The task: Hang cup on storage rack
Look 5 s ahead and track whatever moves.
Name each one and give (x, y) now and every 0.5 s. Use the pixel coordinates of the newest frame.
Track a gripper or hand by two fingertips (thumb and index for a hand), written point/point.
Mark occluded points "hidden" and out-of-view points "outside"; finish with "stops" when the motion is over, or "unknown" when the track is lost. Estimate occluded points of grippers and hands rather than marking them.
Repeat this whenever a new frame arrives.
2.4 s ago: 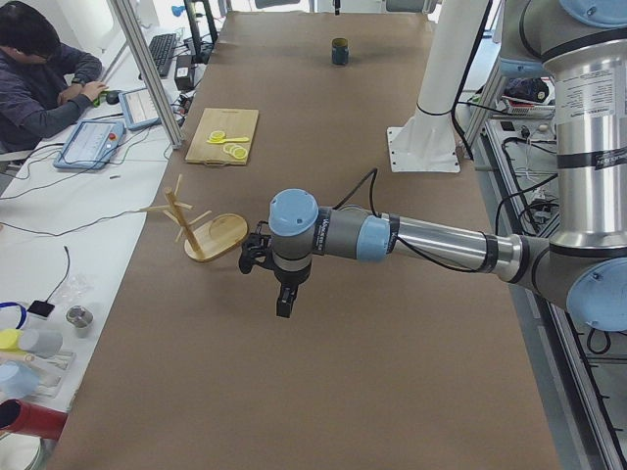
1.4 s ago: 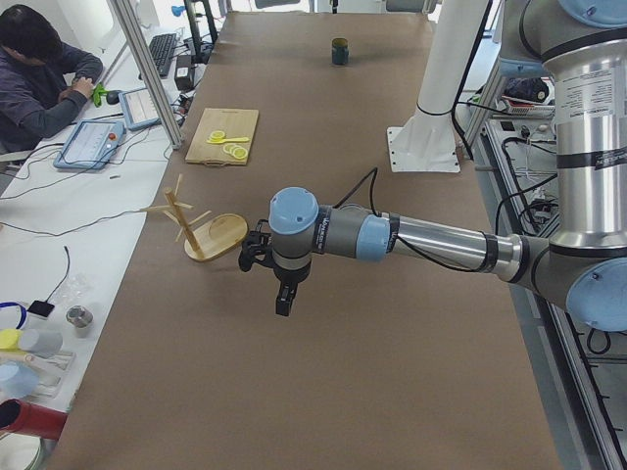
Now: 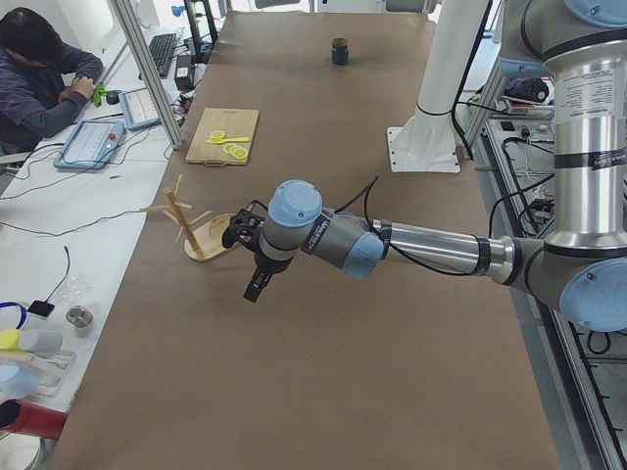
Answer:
dark blue cup: (340, 52) (340, 52) (340, 52) (340, 52) (340, 52) (340, 52) (340, 52) (337, 52) (325, 55) (314, 57) (302, 75)
robot's left gripper: (253, 296)/(271, 266) (250, 304)/(269, 275) (250, 308)/(270, 279) stops
robot's right gripper: (326, 6)/outside (327, 12)/(322, 4) (331, 23)/(325, 15) (333, 29)/(328, 21) (337, 35)/(333, 27) (339, 41)/(334, 33) (339, 44)/(336, 39) (338, 43)/(337, 42) (333, 44)/(333, 43) (316, 47)/(316, 47) (303, 61)/(303, 61)

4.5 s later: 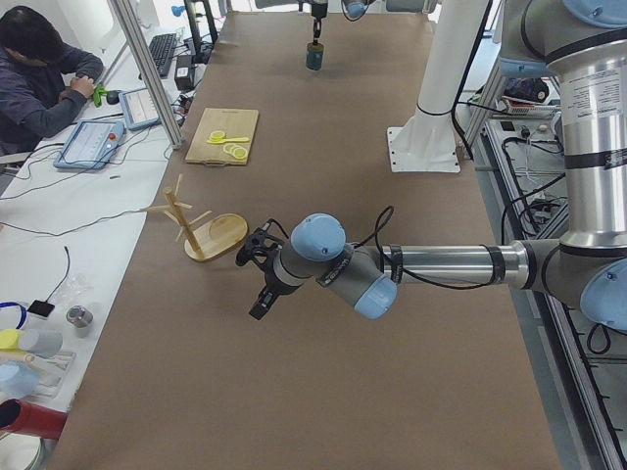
dark blue cup: (315, 57) (303, 75) (296, 93) (300, 111) (308, 125) (307, 128) (306, 132) stops
human hand on the left: (64, 91)/(60, 99) (67, 83)/(64, 90) (69, 77)/(67, 84) (69, 75)/(67, 82) (69, 75)/(68, 83) (70, 75)/(69, 83) stops
robot's left gripper: (255, 310)/(275, 281) (255, 310)/(274, 281) (254, 311)/(274, 281) (254, 311)/(274, 282) (254, 311)/(274, 282) (254, 311)/(274, 282) (254, 311)/(274, 282) (254, 312)/(273, 283) (253, 311)/(273, 282) (245, 285)/(269, 259) (251, 244)/(277, 223)
robot's right gripper: (317, 47)/(317, 47) (304, 61)/(304, 60) (300, 83)/(300, 83) (309, 101)/(310, 100) (316, 116)/(317, 116) (314, 123)/(315, 122) (313, 124)/(314, 124) (312, 125)/(315, 123) (296, 111)/(307, 102) (285, 82)/(293, 71) (282, 46)/(283, 35)

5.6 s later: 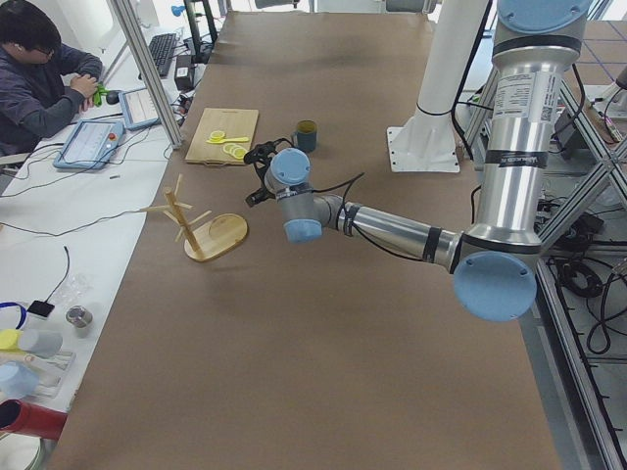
dark blue cup: (306, 136) (306, 136) hidden hidden hidden hidden hidden hidden hidden hidden (300, 109)
robot's left gripper: (256, 199)/(280, 185) (261, 171)/(283, 160) (269, 163)/(290, 155) (278, 155)/(297, 147) (280, 151)/(296, 145) (282, 147)/(296, 142) (283, 145)/(296, 140) (285, 144)/(297, 139) (293, 141)/(296, 140) (295, 136)/(295, 135) (292, 127)/(293, 126)
robot's right gripper: (298, 10)/(296, 0) (308, 1)/outside (310, 1)/outside stops

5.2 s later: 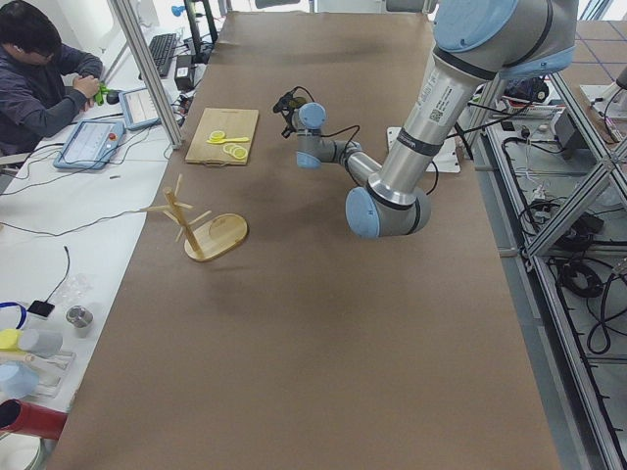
dark blue cup: (300, 109) (279, 104) (259, 100) (240, 98) (232, 111) (223, 123) (213, 135) (202, 148) (191, 155) (182, 159) (178, 167)
human hand on the right: (90, 77)/(99, 83) (90, 77)/(99, 83) (90, 77)/(99, 83) (89, 79)/(98, 85) (83, 89)/(90, 96) (77, 98)/(83, 106) (73, 104)/(78, 113) stops
robot's left gripper: (289, 127)/(290, 126) (280, 124)/(280, 123) (264, 118)/(264, 116) (248, 115)/(248, 113) (242, 120)/(242, 119) (236, 130)/(235, 129) (233, 146)/(232, 145) (221, 159)/(219, 158) (211, 154)/(210, 154) (200, 161)/(199, 161) (198, 169)/(197, 169)

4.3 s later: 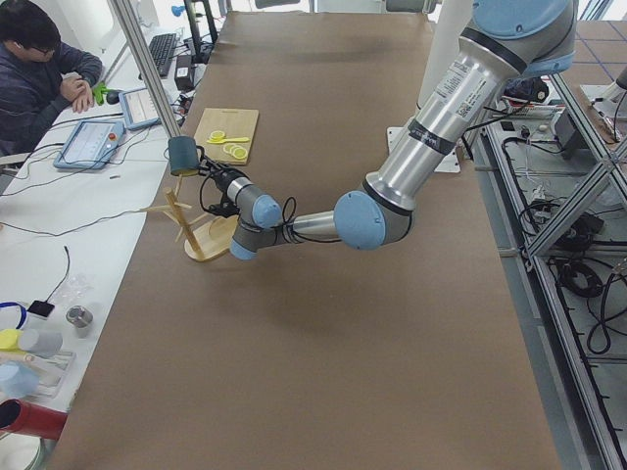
dark blue cup: (183, 157) (179, 164) (178, 170) (180, 175) (182, 180) (184, 181) (182, 183) (177, 185) (180, 186) stops
robot's left gripper: (203, 159)/(202, 159) (198, 166)/(197, 166) (199, 176)/(198, 176) (201, 181)/(199, 181) (202, 182)/(201, 182) (204, 183)/(203, 183) (209, 184)/(199, 183) (219, 186)/(195, 184) (220, 182)/(197, 179) (226, 176)/(203, 173) (235, 164)/(212, 158)

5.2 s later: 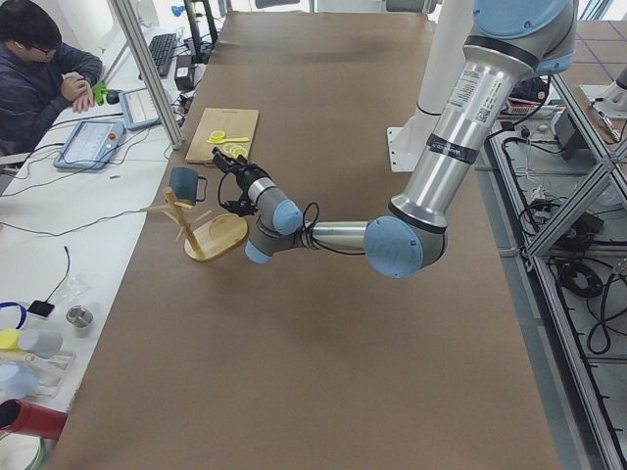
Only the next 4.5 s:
robot's left gripper: (238, 156)/(216, 149) (251, 142)/(235, 124) (261, 157)/(261, 131) (257, 186)/(271, 161) (244, 211)/(265, 192) (219, 236)/(245, 222) (190, 277)/(222, 267) (178, 307)/(212, 297) (188, 315)/(216, 294) (231, 334)/(248, 304)

